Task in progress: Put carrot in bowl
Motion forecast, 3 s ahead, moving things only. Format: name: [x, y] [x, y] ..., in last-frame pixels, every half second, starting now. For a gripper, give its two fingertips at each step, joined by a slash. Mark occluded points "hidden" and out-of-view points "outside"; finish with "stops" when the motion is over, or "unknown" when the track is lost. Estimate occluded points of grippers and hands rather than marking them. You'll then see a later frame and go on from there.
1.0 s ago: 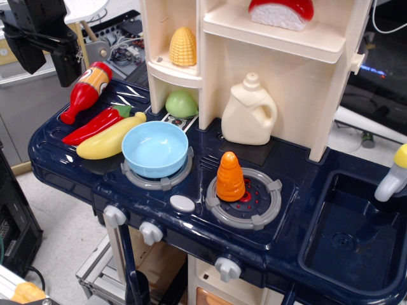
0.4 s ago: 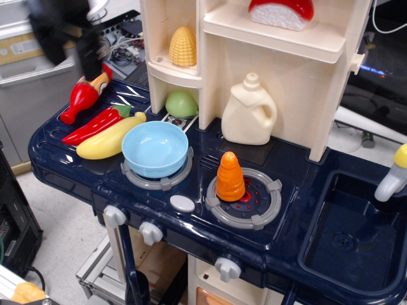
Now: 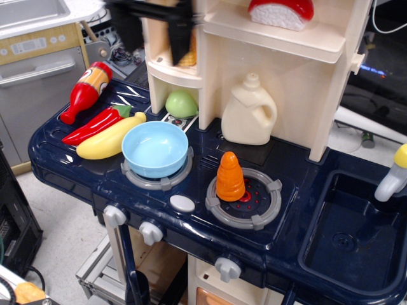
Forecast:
orange toy carrot: [230, 179] [231, 179] [230, 179] [230, 179] [230, 179] [218, 153] [155, 123]
black robot gripper: [133, 52]/[177, 64] [177, 85]/[235, 77] [241, 151]/[298, 139] [219, 167]/[269, 155] [212, 191]/[256, 177] [205, 159]/[239, 152] [139, 126]/[172, 125]

